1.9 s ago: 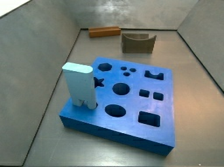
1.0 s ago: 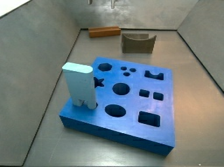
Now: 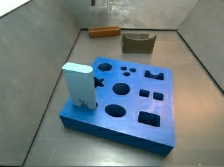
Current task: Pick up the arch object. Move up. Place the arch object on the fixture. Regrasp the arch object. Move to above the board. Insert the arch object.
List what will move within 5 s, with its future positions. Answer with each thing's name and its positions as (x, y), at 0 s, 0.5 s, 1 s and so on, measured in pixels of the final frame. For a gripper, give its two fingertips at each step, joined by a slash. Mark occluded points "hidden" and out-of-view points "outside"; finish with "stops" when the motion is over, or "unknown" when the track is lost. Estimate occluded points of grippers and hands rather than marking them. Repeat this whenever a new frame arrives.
brown arch block: (105, 32) (105, 32) (105, 32) (104, 33) (104, 33) (104, 34) (104, 34) (105, 31) (105, 22) (105, 10) (100, 0)
gripper: (110, 11)/(95, 7) (115, 17)/(103, 11) (115, 23)/(105, 17) (118, 32)/(111, 26) (119, 39)/(113, 32) (117, 37)/(115, 34) (117, 37)/(114, 34) (118, 36)/(116, 33) (119, 25)/(116, 22) (120, 14)/(116, 12) outside

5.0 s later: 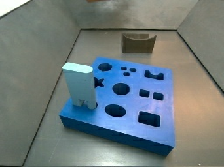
brown arch block: (100, 0) (108, 2) (116, 3) (125, 3) (135, 1) (141, 0) (142, 6) (142, 18) (140, 31) (140, 34) (140, 33)
gripper: outside outside (134, 1)/(125, 0) (136, 2)/(125, 2) (141, 2)/(130, 3) (146, 2)/(136, 2) (144, 10)/(134, 10) (143, 30)/(133, 30) (146, 43)/(130, 42) (150, 33)/(130, 32) (153, 17)/(132, 17)

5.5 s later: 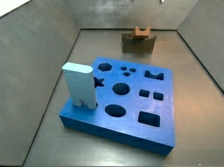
gripper: (161, 3)/(136, 1) outside outside outside outside outside stops

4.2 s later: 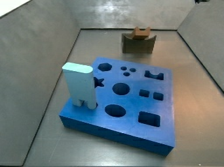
brown arch block: (140, 33) (140, 33) (140, 33) (140, 33) (140, 33) (140, 34) (139, 29) (138, 14) (136, 5) (132, 1) (120, 2)
gripper: outside outside outside outside (154, 15)/(130, 14) (152, 30)/(130, 30) (145, 30)/(135, 30) (145, 14)/(135, 12) outside outside outside

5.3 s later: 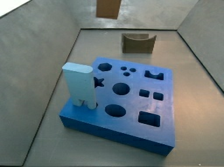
brown arch block: (109, 2) (107, 6) (114, 5) (122, 6) (131, 13) (139, 20) (146, 28) (150, 35) (154, 39) (158, 42) (163, 44)
gripper: outside outside outside outside outside outside (159, 13)/(140, 11) (161, 23)/(143, 21) (165, 29)/(148, 27) (169, 31)/(152, 29) (175, 30)/(158, 28)

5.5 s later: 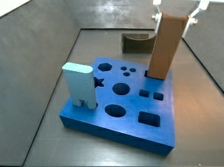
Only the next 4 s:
brown arch block: (167, 47) (165, 46) (167, 46) (169, 47) (168, 48) (165, 49) (167, 48) (162, 51) (156, 65)
blue board with shaped holes: (123, 103) (123, 103) (123, 103) (123, 103) (123, 103) (123, 103) (123, 102) (122, 102) (118, 106)
light blue two-pronged peg: (81, 86) (81, 86) (81, 86) (81, 86) (81, 86) (81, 86) (82, 85) (81, 85) (76, 88)
gripper: (178, 36)/(161, 34) (174, 36)/(158, 34) (172, 37)/(156, 35) (180, 35)/(163, 34) (177, 36)/(160, 34) (175, 39)/(158, 38) (178, 38)/(161, 36) (172, 40)/(156, 39) (166, 59)/(150, 57)

